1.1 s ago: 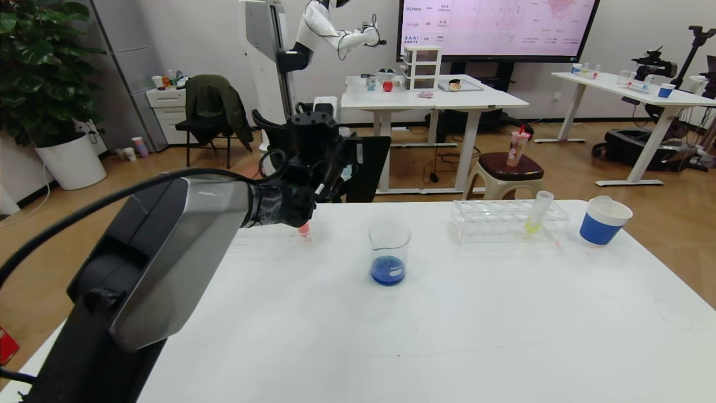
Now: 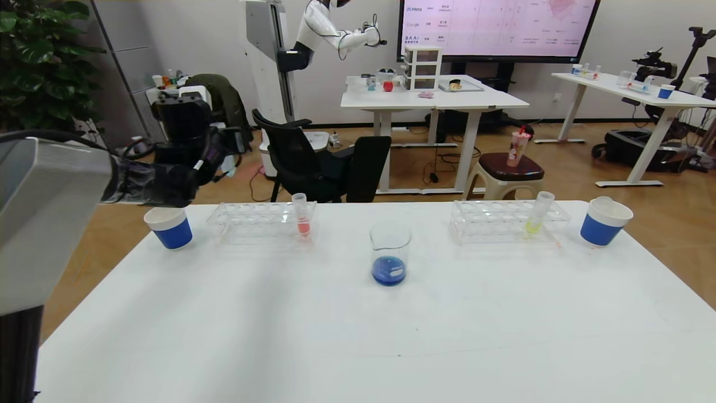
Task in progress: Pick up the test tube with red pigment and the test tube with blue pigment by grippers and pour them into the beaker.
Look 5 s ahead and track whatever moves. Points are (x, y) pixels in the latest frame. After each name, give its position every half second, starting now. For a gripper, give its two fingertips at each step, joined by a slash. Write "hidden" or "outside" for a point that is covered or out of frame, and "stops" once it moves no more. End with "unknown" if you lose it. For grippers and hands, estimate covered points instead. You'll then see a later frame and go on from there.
clear test tube with blue residue: (225, 156) (164, 168) (158, 191) (162, 215) hidden hidden hidden hidden hidden hidden hidden
robot's left gripper: (226, 130)/(238, 129) (152, 143)/(166, 141) (146, 167)/(160, 163) (155, 192)/(168, 188) (155, 196)/(168, 193) (155, 194)/(168, 191) (138, 199)/(185, 188) (161, 161)/(210, 154) (185, 107)/(241, 102) (38, 65)/(132, 70) outside

